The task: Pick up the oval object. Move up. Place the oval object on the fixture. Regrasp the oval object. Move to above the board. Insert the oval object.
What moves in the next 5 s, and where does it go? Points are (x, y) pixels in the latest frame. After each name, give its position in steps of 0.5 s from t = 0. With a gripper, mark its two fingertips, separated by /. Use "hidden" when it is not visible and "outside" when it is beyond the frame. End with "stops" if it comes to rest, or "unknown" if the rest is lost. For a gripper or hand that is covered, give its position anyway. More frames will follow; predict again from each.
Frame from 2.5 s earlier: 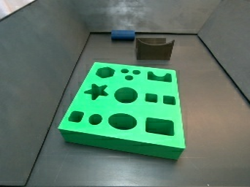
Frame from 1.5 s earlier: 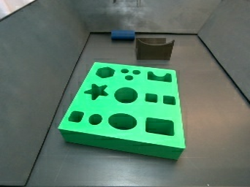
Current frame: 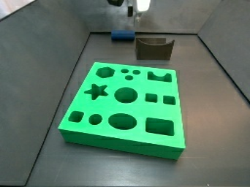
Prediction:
blue oval peg: (123, 35) (123, 35) (123, 35) (123, 35) (123, 35) (122, 36) (122, 36) (122, 36) (122, 27) (123, 16) (123, 2)
gripper: (137, 26)/(131, 17) (134, 32)/(131, 22) (128, 36)/(126, 27) (132, 45)/(131, 35) (131, 44)/(131, 35) (130, 41)/(131, 37) (129, 42)/(130, 37) (130, 42)/(131, 38) (131, 31)/(131, 27) (132, 22)/(132, 18) (132, 7)/(133, 4)

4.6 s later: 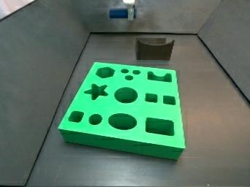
blue oval peg: (123, 13) (123, 1) (128, 2) (140, 10) (148, 17) (153, 11) (156, 0) (156, 1) (155, 6) (155, 23) (155, 38)
gripper: (132, 19)/(132, 15) (132, 3)/(133, 0) (140, 4)/(138, 1) (155, 16)/(148, 13) (165, 22)/(154, 20) (166, 10)/(154, 10) (163, 2)/(151, 3) (162, 2)/(151, 3) (160, 14)/(149, 14) (158, 33)/(148, 33) (158, 47)/(148, 47)

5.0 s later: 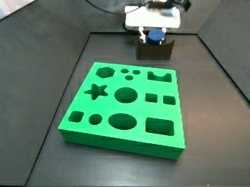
gripper: (158, 47)/(148, 47) (165, 46)/(144, 45) (168, 31)/(145, 31) (173, 16)/(148, 15) (179, 1)/outside (178, 2)/outside (177, 1)/outside outside outside outside (168, 17)/(143, 17)

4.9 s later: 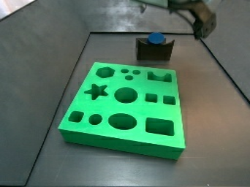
blue oval peg: (155, 41) (155, 41) (155, 41) (155, 35) (154, 22) (153, 7) (153, 0) hidden hidden hidden (123, 3)
gripper: (168, 15)/(143, 14) (166, 31)/(142, 31) (165, 41)/(143, 42) (161, 42)/(148, 42) (161, 27)/(150, 26) (162, 5)/(151, 4) outside outside outside outside outside

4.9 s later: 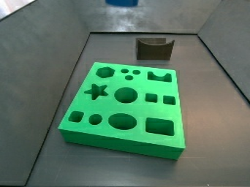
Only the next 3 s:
blue oval peg: (122, 0) (124, 15) (125, 38) (124, 69) (122, 92) (123, 102) (126, 114)
gripper: outside outside (141, 28)/(114, 27) (138, 67)/(113, 65) (135, 90)/(112, 88) (134, 99)/(112, 96) (140, 113)/(118, 110)

